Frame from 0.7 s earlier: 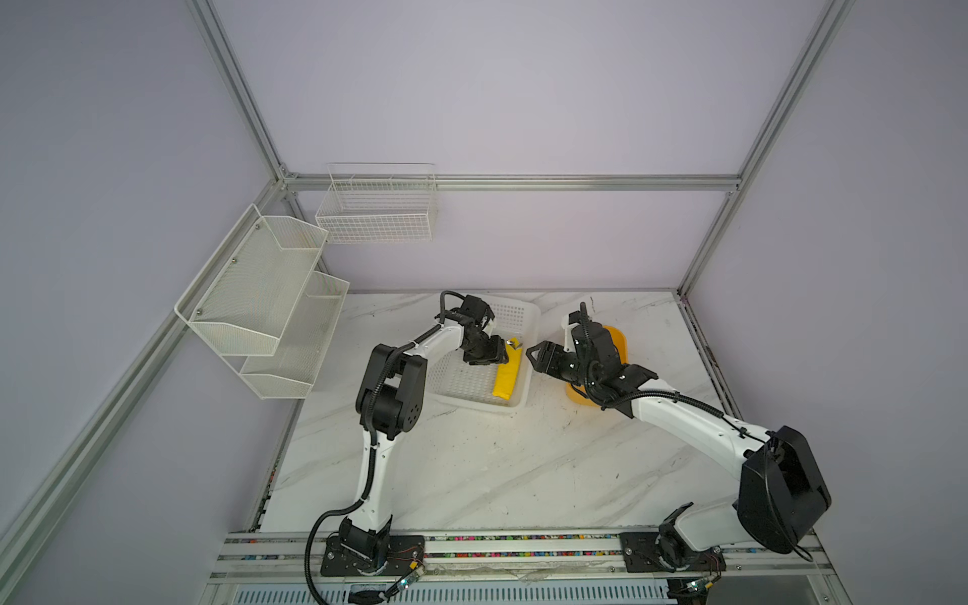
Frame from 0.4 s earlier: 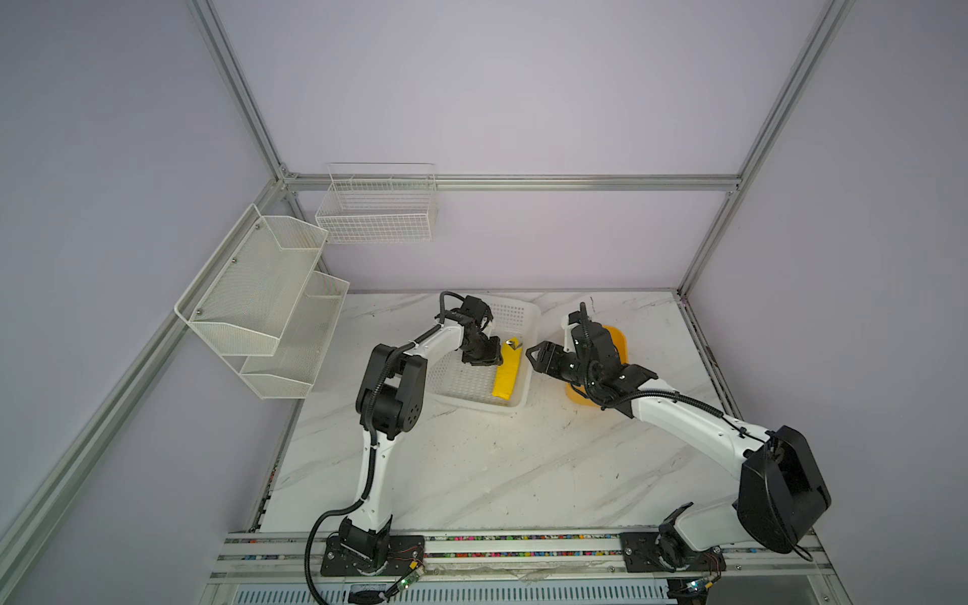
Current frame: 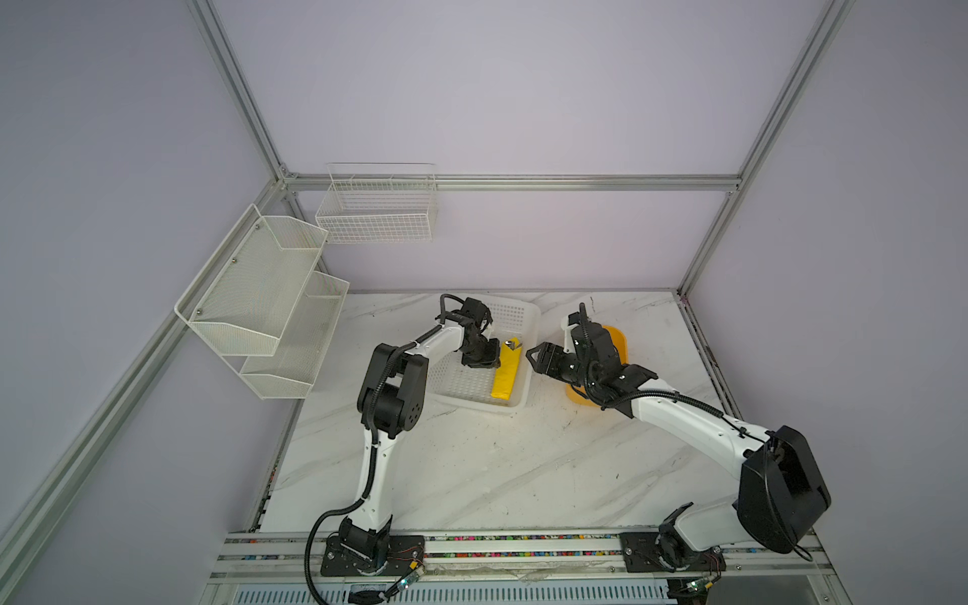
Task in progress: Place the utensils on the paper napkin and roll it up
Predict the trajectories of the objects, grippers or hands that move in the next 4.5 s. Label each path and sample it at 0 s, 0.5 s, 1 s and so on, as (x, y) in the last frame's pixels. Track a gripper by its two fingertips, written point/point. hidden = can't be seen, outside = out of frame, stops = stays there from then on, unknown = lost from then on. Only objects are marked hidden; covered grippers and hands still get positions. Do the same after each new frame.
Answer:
robot's left gripper: (495, 366)/(501, 365) (488, 350)/(501, 349) (454, 345)/(469, 345) (386, 367)/(428, 360) (346, 390)/(386, 376) (354, 376)/(393, 367) (361, 373)/(398, 366) (363, 372)/(400, 366) (370, 370)/(407, 367) (371, 370)/(408, 367)
robot's right gripper: (527, 353)/(546, 360) (551, 338)/(571, 345) (609, 337)/(639, 346) (616, 355)/(656, 363) (624, 361)/(661, 370) (625, 351)/(661, 357) stops

